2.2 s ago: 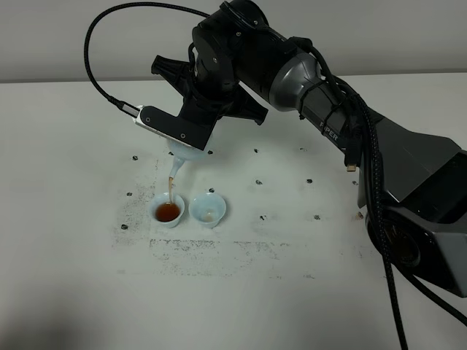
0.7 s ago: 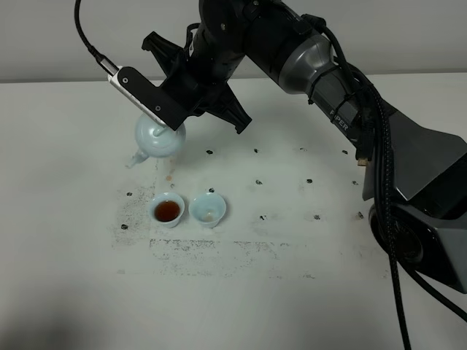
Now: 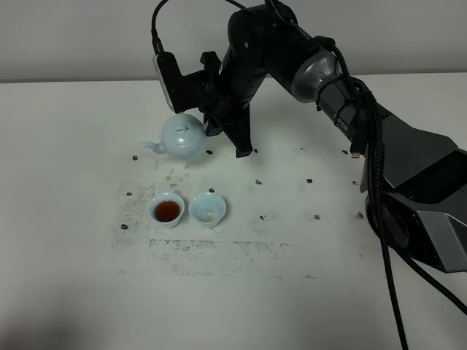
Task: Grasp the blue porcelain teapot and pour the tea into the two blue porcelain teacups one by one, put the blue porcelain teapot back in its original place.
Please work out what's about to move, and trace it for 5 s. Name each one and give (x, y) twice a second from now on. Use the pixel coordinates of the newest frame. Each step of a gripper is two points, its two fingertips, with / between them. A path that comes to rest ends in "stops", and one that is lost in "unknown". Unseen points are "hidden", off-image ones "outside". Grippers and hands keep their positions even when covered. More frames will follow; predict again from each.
pale blue porcelain teapot: (184, 137) (191, 137) (201, 136) (210, 135) (243, 156) (251, 153) (241, 164) (241, 164) (242, 160) stops
black robot gripper: (205, 129)/(208, 136) (212, 129)/(215, 136) (221, 125)/(225, 131) (230, 121)/(235, 127) (260, 136)/(265, 141) (267, 131)/(272, 136) (256, 143)/(261, 148) (255, 142)/(260, 147) (254, 139)/(260, 143) stops

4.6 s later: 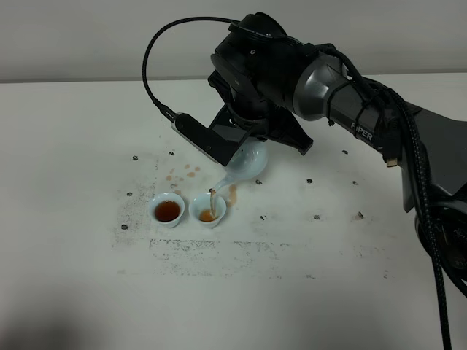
pale blue porcelain teapot: (244, 158) (244, 158) (245, 158) (245, 158) (245, 158) (244, 159) (231, 166) (219, 131) (237, 136) (243, 149) (257, 133)
black robot gripper: (255, 137)/(261, 141) (255, 138)/(261, 142) (256, 138)/(262, 142) (256, 138)/(262, 142) (255, 138)/(261, 142) (255, 138)/(261, 143) (246, 147)/(252, 152) (240, 119)/(245, 126) (259, 127)/(262, 134) (266, 142)/(267, 149) (282, 132)/(284, 138)

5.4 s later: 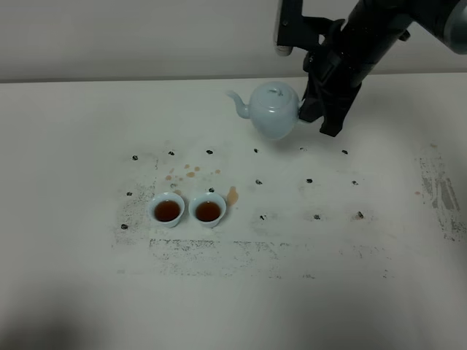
pale blue porcelain teapot: (274, 110) (322, 114) (347, 151) (361, 176) (371, 178) (361, 192) (366, 191) (366, 194) (365, 197) (364, 200) (365, 204)
black robot gripper: (300, 115)/(302, 121) (349, 124)/(351, 129) (371, 163)/(373, 170) (378, 184)/(383, 197) (389, 187)/(395, 199) (382, 207)/(388, 219) (386, 208)/(391, 221) (386, 212)/(391, 224) (385, 214)/(391, 227) (385, 217)/(393, 230) (388, 219)/(396, 231)

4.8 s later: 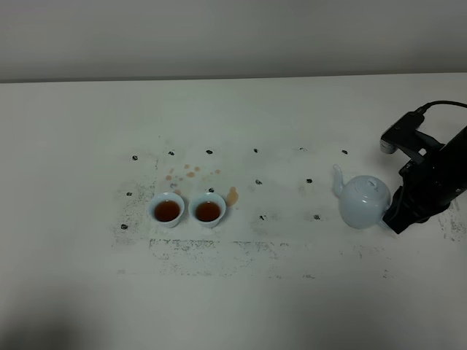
black robot gripper: (386, 218)/(394, 231) (390, 220)/(398, 231) (387, 225)/(392, 234) (390, 213)/(398, 222) (373, 162)/(397, 171) (359, 120)/(396, 128) (420, 101)/(463, 98) outside outside outside outside

